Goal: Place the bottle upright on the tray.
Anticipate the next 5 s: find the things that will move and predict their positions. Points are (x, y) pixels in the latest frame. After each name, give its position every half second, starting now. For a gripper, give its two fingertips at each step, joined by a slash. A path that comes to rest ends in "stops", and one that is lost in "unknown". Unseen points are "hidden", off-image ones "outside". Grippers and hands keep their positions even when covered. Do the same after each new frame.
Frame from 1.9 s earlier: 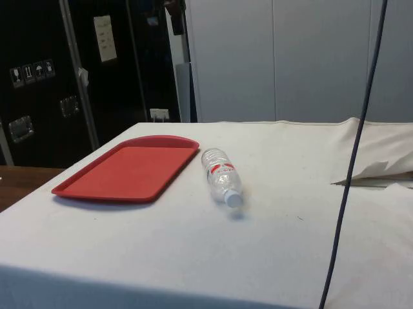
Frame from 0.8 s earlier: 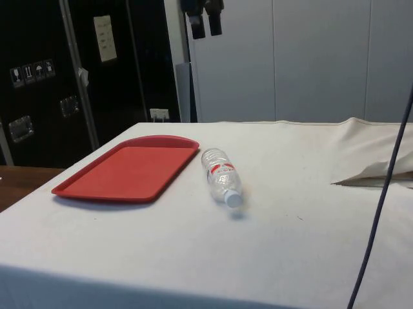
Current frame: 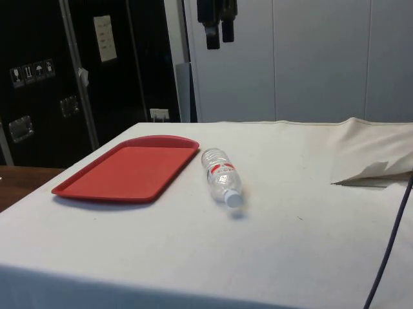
black two-finger gripper: (214, 48)/(228, 41) (215, 73)/(230, 63) (219, 104)/(233, 91) (219, 132)/(232, 117) (221, 156)/(231, 139) (220, 159)/(231, 142) (221, 163)/(231, 145) (223, 166)/(231, 148) (225, 166)/(228, 148) (228, 166)/(226, 148) (230, 165)/(224, 149)

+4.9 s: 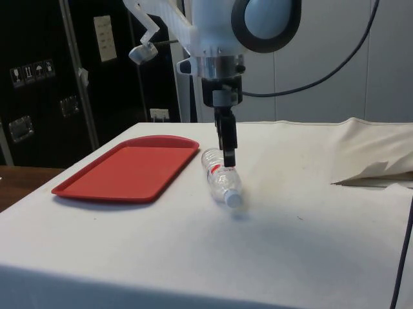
black two-finger gripper: (230, 165)/(224, 149) (232, 165)/(222, 149) (235, 165)/(220, 149) (237, 164)/(218, 150) (240, 164)/(216, 150) (241, 163)/(214, 151) (243, 163)/(212, 152) (245, 162)/(210, 153) (247, 162)/(209, 154) (248, 161)/(207, 154) (249, 160)/(206, 156)

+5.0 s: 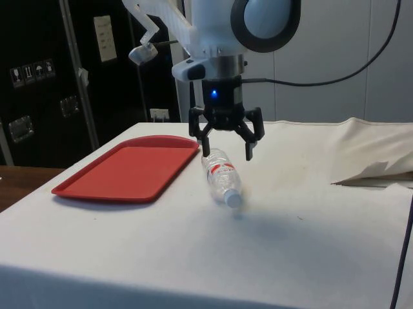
black two-finger gripper: (249, 160)/(206, 156) (250, 159)/(205, 157) (251, 158)/(205, 158) (252, 157)/(206, 160) (253, 156)/(207, 161) (253, 155)/(207, 163) (250, 156)/(206, 165) (246, 159)/(202, 169) (244, 161)/(202, 171) (243, 160)/(203, 171) (240, 161)/(199, 173)

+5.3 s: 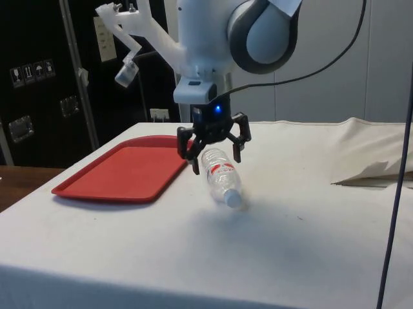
black two-finger gripper: (237, 162)/(197, 174) (234, 164)/(193, 176) (236, 166)/(197, 180) (240, 168)/(200, 182) (243, 169)/(203, 182) (241, 166)/(201, 178) (240, 164)/(200, 175) (240, 162)/(199, 173) (239, 160)/(199, 169) (240, 163)/(199, 171) (241, 168)/(200, 174)

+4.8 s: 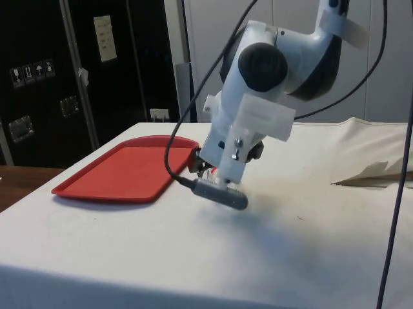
black two-finger gripper: (241, 169)/(200, 176) (241, 168)/(200, 173) (243, 171)/(203, 173) (243, 174)/(203, 176) (243, 178)/(203, 178) (242, 175)/(202, 174) (242, 177)/(202, 176) (242, 178)/(202, 176) (238, 177)/(198, 174) (237, 179)/(197, 175) (238, 183)/(198, 180)

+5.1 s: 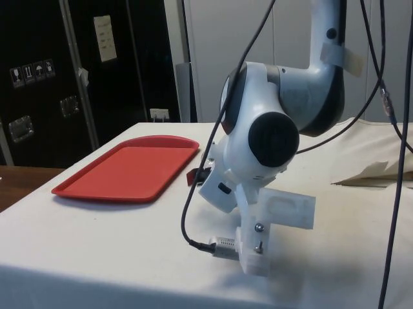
clear plastic water bottle: (221, 176) (221, 176) (221, 176) (221, 176) (217, 175) (214, 168) (209, 154) (204, 140) (198, 131) (191, 123) (184, 114)
black two-finger gripper: (238, 183)/(198, 181) (237, 184)/(197, 182) (238, 186)/(198, 183) (238, 187)/(198, 185) (233, 185)/(204, 182) (230, 178)/(201, 175) (225, 164)/(197, 161) (220, 150)/(192, 146) (213, 142)/(186, 137) (205, 134)/(178, 129) (197, 124)/(169, 119)

